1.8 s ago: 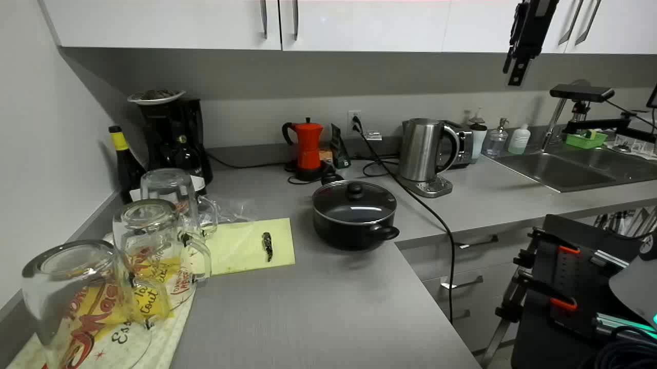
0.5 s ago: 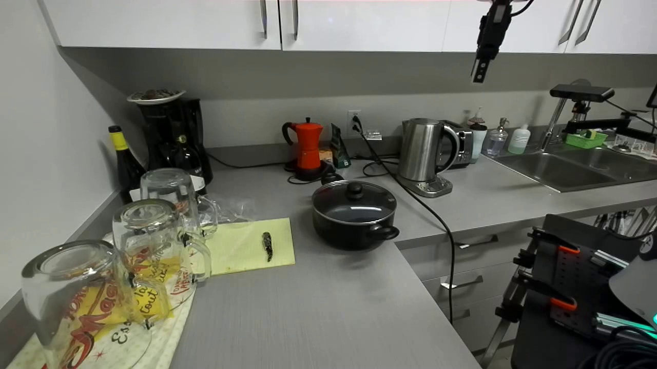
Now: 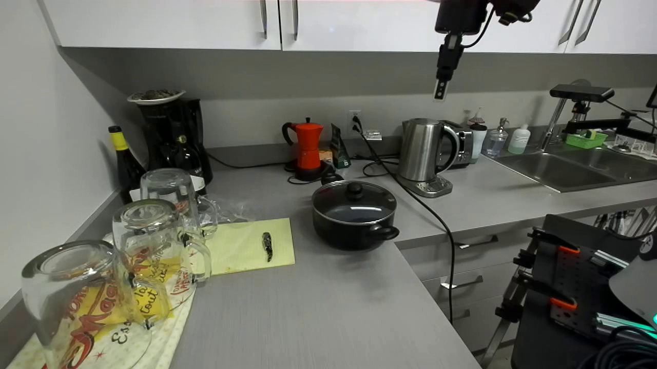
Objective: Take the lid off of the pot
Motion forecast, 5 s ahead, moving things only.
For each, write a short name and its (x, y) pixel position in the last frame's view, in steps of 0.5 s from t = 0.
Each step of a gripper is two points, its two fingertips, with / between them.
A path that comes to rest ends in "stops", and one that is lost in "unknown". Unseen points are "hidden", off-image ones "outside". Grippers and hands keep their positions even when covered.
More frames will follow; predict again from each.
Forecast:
gripper: (440, 97)/(438, 102) (406, 121)/(400, 125) (383, 138)/(373, 143) (370, 152)/(358, 158) (367, 164)/(356, 171) (369, 174)/(357, 181) (368, 180)/(357, 188) (366, 182)/(354, 191) (363, 181)/(351, 189) (363, 183)/(351, 191) (362, 187)/(354, 193)

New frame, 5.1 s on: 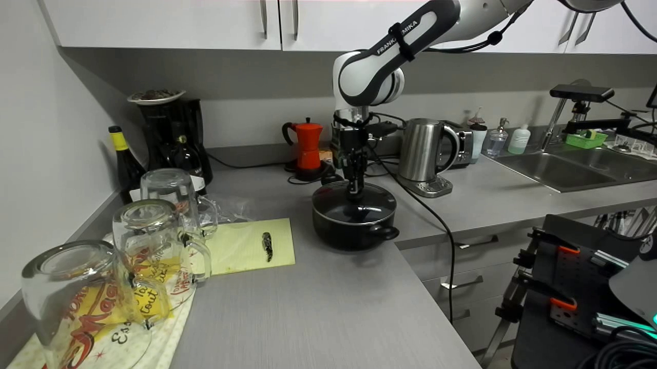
glass pot lid: (354, 201) (354, 200) (347, 194) (346, 187) (365, 219) (396, 257) (415, 290) (401, 311) (406, 329) (411, 341) (408, 340)
gripper: (362, 188)/(355, 193) (361, 188)/(355, 192) (355, 179)/(349, 183) (353, 169)/(348, 174) (369, 198)/(371, 205) (396, 231)/(408, 242) (406, 258)/(422, 270) (392, 277)/(409, 289) (396, 296)/(414, 307) (403, 309)/(421, 320) (400, 311)/(418, 322)

